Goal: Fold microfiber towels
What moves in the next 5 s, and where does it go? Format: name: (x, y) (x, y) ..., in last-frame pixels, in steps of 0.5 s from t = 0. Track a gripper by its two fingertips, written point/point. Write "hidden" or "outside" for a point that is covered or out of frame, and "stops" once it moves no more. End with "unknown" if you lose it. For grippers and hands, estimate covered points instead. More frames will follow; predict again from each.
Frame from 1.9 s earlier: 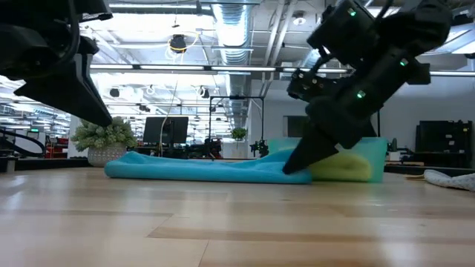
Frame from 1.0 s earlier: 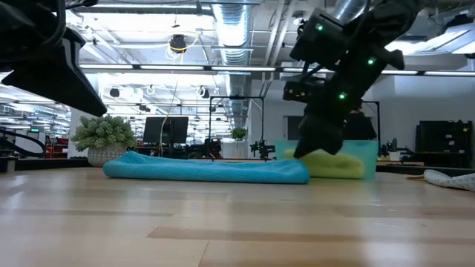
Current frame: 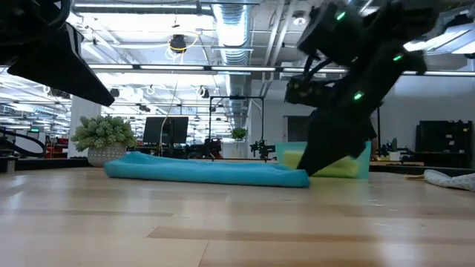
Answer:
blue microfiber towel: (206, 171) (211, 173) (215, 175) (215, 175) (218, 175) (207, 180) (192, 185) (191, 186) (194, 188) stops
robot's left gripper: (111, 102)/(111, 103) (158, 65)/(158, 65) (278, 131)/(283, 143) (301, 179)/(310, 204) (285, 219)/(286, 222) (213, 217)/(213, 218) (165, 213)/(164, 215) (160, 209)/(155, 215) (173, 182)/(168, 187) (175, 171)/(161, 183) (132, 112)/(94, 133)
robot's right gripper: (298, 180)/(299, 177) (268, 82)/(269, 86) (350, 7)/(346, 14) (376, 7)/(371, 13) (384, 1)/(378, 8) (302, 61)/(298, 64) (254, 170)/(250, 169) (248, 118)/(244, 120) (236, 187)/(232, 186) stops

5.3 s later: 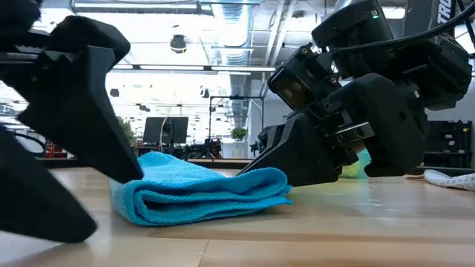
blue microfiber towel: (193, 191) (199, 191) (206, 191) (194, 170) (179, 142) (165, 134) (158, 152) (156, 162) (155, 165) (155, 168) (163, 167)
robot's left gripper: (135, 184)/(88, 234) (165, 212)/(147, 246) (139, 235)/(136, 239) (117, 211)/(116, 213) (135, 126)/(134, 126) (130, 65)/(130, 65) (128, 112)/(128, 113) (139, 141)/(140, 143) (127, 143)/(129, 151) (148, 104)/(152, 114) (147, 127)/(148, 139)
robot's right gripper: (237, 188)/(234, 187) (238, 189)/(235, 189) (243, 110)/(237, 113) (188, 119)/(188, 119) (178, 186)/(178, 185) (180, 192)/(180, 190) (180, 194)/(180, 192) (180, 194)/(180, 193) (180, 195)/(180, 193) (180, 195)/(180, 194) (178, 182)/(179, 182)

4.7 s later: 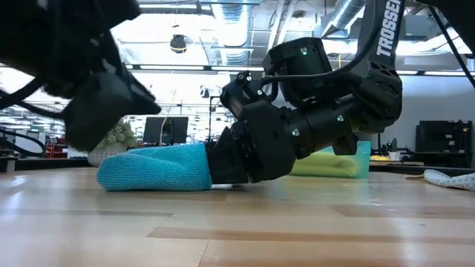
blue microfiber towel: (155, 168) (168, 167) (169, 165) (168, 167) (166, 168) stops
robot's left gripper: (152, 97)/(157, 106) (140, 140)/(141, 152) (137, 142)/(139, 154) (135, 142)/(136, 154) (140, 101)/(143, 112) (149, 119)/(151, 130) (148, 22)/(153, 25) (118, 8)/(118, 7) (127, 46)/(127, 46) (154, 101)/(154, 101) (162, 121)/(162, 121)
robot's right gripper: (180, 194)/(181, 194) (184, 171)/(185, 172) (201, 143)/(203, 143) (197, 111)/(199, 111) (184, 174)/(186, 174) (187, 155)/(188, 155) (191, 134)/(192, 134) (196, 130)/(196, 131) (199, 136)/(199, 137) (199, 136)/(199, 137) (195, 127)/(194, 127)

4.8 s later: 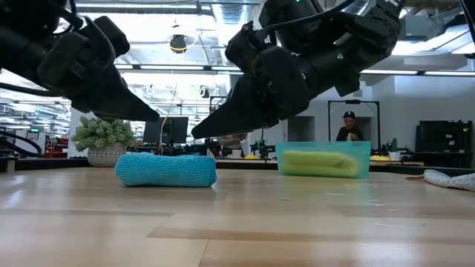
blue microfiber towel: (165, 170) (165, 171) (165, 171) (171, 168) (178, 164) (179, 153) (180, 140) (190, 148) (186, 159) (186, 162) (186, 164)
robot's left gripper: (157, 118)/(157, 118) (174, 143)/(174, 143) (168, 170)/(168, 170) (167, 177)/(167, 177) (185, 129)/(185, 129) (187, 146)/(187, 146) (179, 148)/(179, 148) (190, 189)/(190, 189) (182, 182)/(182, 182) (163, 157)/(163, 157) (154, 76)/(154, 76)
robot's right gripper: (196, 130)/(196, 131) (193, 123)/(192, 123) (181, 156)/(178, 148) (184, 185)/(183, 177) (194, 159)/(194, 157) (194, 158)/(194, 158) (197, 110)/(196, 111) (199, 119)/(199, 120) (197, 154)/(197, 155) (199, 162)/(199, 162) (199, 162)/(199, 163)

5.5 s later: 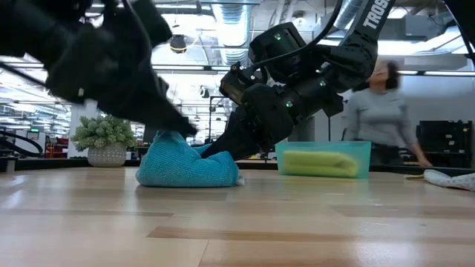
blue microfiber towel: (186, 165) (185, 167) (185, 164) (184, 163) (183, 164) (179, 170) (179, 171) (177, 169) (178, 169) (178, 171) (182, 170)
robot's left gripper: (197, 129)/(197, 129) (171, 175)/(171, 175) (169, 177)/(169, 177) (169, 177)/(169, 177) (170, 176)/(170, 176) (197, 109)/(197, 109) (156, 175)/(156, 175) (154, 175)/(154, 175) (158, 176)/(158, 176) (159, 179)/(159, 179) (159, 110)/(159, 110)
robot's right gripper: (199, 163)/(200, 164) (202, 167)/(203, 167) (204, 140)/(204, 143) (203, 110)/(203, 114) (185, 143)/(185, 144) (184, 176)/(184, 176) (185, 178)/(185, 178) (212, 111)/(211, 112) (201, 104)/(196, 100) (184, 173)/(183, 171) (190, 194)/(189, 193)

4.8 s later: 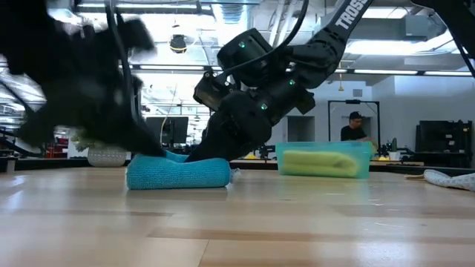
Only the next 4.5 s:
blue microfiber towel: (178, 171) (188, 168) (267, 109) (305, 132) (326, 152) (330, 159) (330, 160) (333, 161) stops
translucent teal plastic bin: (324, 159) (324, 159) (324, 159) (324, 159) (329, 159) (332, 159) (333, 159) (335, 159) stops
folded yellow towel: (321, 164) (321, 164) (321, 164) (321, 164) (326, 164) (330, 164) (331, 164) (333, 165) stops
robot's left gripper: (161, 162)/(161, 162) (147, 62)/(147, 62) (128, 63)/(128, 63) (134, 61)/(134, 61) (130, 65)/(130, 65) (129, 65)/(129, 65) (127, 67)/(127, 67) (123, 70)/(123, 70) (138, 62)/(138, 62) (257, 45)/(264, 39)
robot's right gripper: (190, 193)/(189, 192) (191, 177)/(191, 178) (263, 103)/(264, 104) (319, 121)/(320, 122) (320, 153)/(322, 153) (321, 147)/(329, 149) (315, 125)/(321, 127) (319, 162)/(321, 162) (324, 106)/(325, 107) (374, 23)/(373, 28)

